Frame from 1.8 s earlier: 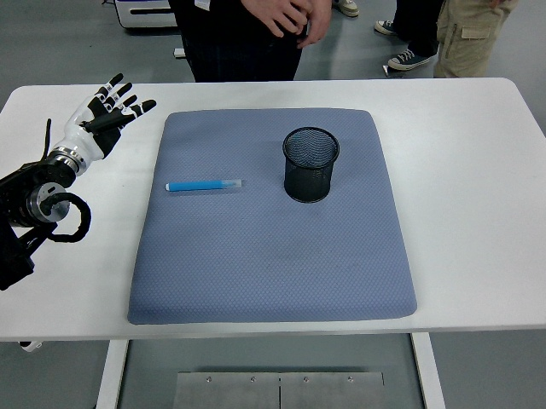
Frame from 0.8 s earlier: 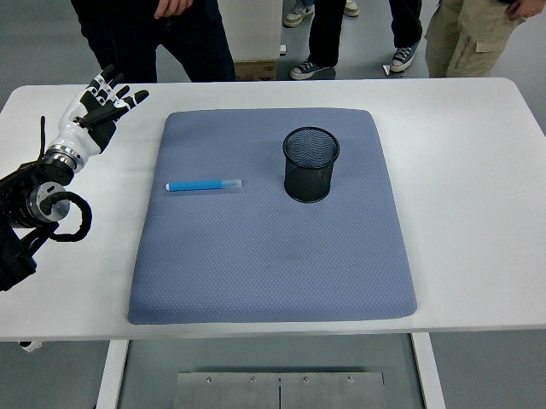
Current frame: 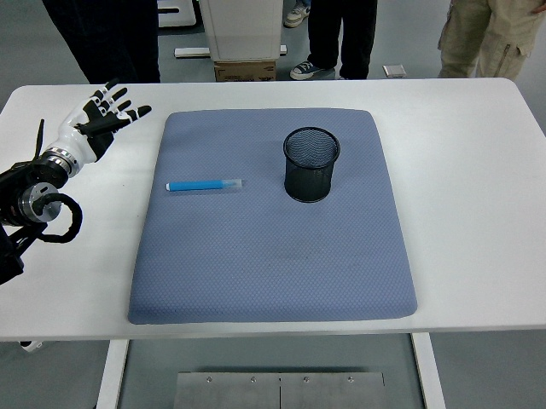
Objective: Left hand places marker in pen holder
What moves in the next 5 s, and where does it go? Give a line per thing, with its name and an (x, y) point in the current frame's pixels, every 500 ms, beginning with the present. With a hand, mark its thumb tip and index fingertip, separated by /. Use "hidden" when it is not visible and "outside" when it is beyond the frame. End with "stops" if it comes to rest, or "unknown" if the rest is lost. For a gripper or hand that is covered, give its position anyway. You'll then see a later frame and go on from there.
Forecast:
black and white robot hand: (150, 108)/(118, 80) (175, 124)/(150, 85) (197, 142)/(184, 93) (209, 163)/(217, 104) (210, 171)/(240, 113) (191, 184)/(230, 134) (176, 188)/(216, 139) (177, 199)/(215, 150) (185, 203)/(220, 159) (197, 203)/(226, 171) (201, 202)/(222, 182)

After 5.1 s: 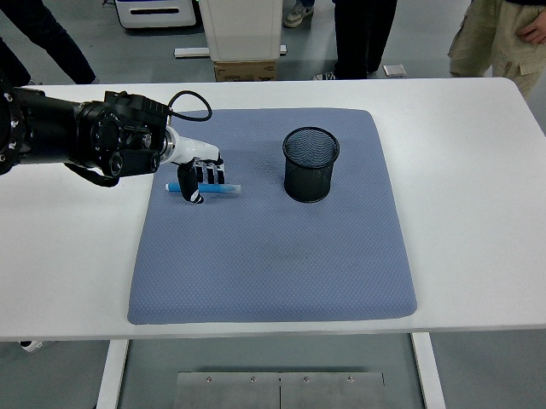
blue marker: (203, 187) (203, 188) (202, 191) (202, 194) (202, 193) (203, 188) (211, 171) (228, 137) (256, 116) (286, 109) (312, 109)
black and white robot hand: (201, 202)/(222, 183) (203, 200)/(223, 184) (204, 200)/(222, 187) (205, 201)/(220, 190) (205, 201)/(220, 191) (205, 195)/(221, 186) (214, 178)/(229, 168) (231, 145)/(246, 135) (257, 125)/(273, 112) (287, 117)/(304, 104) (313, 117)/(329, 103)

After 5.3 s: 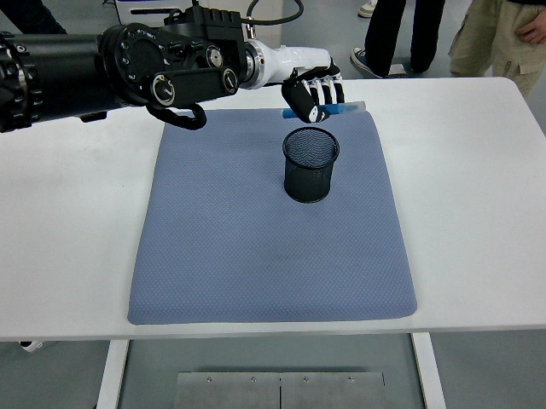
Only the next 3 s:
blue marker: (324, 110) (342, 122) (334, 140) (314, 162) stops
black and white robot hand: (325, 118)/(341, 103) (343, 128)/(358, 111) (351, 135)/(369, 93) (346, 127)/(360, 50) (312, 100)/(302, 35) (239, 98)/(212, 53) (171, 90)/(135, 52)

